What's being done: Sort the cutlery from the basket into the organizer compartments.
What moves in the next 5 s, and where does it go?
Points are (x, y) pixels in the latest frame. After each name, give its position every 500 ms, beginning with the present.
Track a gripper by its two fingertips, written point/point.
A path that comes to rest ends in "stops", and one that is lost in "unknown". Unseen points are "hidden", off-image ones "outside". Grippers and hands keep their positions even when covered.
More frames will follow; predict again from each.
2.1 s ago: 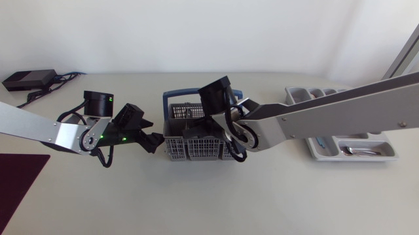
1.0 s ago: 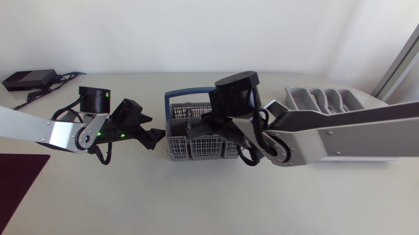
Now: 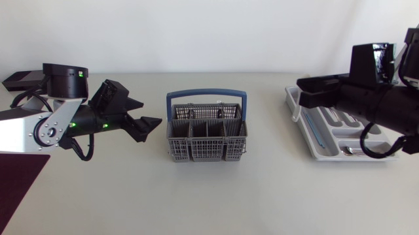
white plastic spoon: (300, 101) hidden hidden (367, 149) (366, 151) stops
robot's left gripper: (144, 108)/(163, 126) (141, 111)/(160, 128) (144, 111)/(164, 129) (143, 112)/(163, 130) (141, 109)/(162, 127) (137, 106)/(159, 125) (138, 121)/(157, 136) (151, 126)/(167, 142) (151, 120)/(167, 134) (144, 122)/(162, 136) (113, 107)/(136, 122)
robot's right gripper: (296, 82)/(297, 82) (350, 112)/(351, 112) (361, 134)/(362, 134) (362, 139)/(362, 139) (361, 142)/(373, 135) (355, 143)/(373, 133) (293, 130)/(309, 120) (247, 135)/(261, 126) (240, 131)/(254, 122) (249, 134)/(264, 125) (280, 119)/(309, 106)

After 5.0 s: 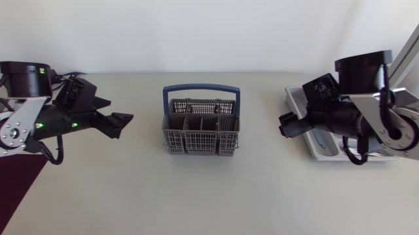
robot's left gripper: (113, 107)/(136, 122) (68, 97)/(102, 111) (50, 116)/(88, 126) (53, 140)/(90, 144) (55, 147)/(91, 149) stops
robot's right gripper: (280, 119)/(309, 106) (319, 112)/(358, 100) (340, 123)/(385, 112) (334, 139)/(375, 136) (329, 146)/(367, 145) stops

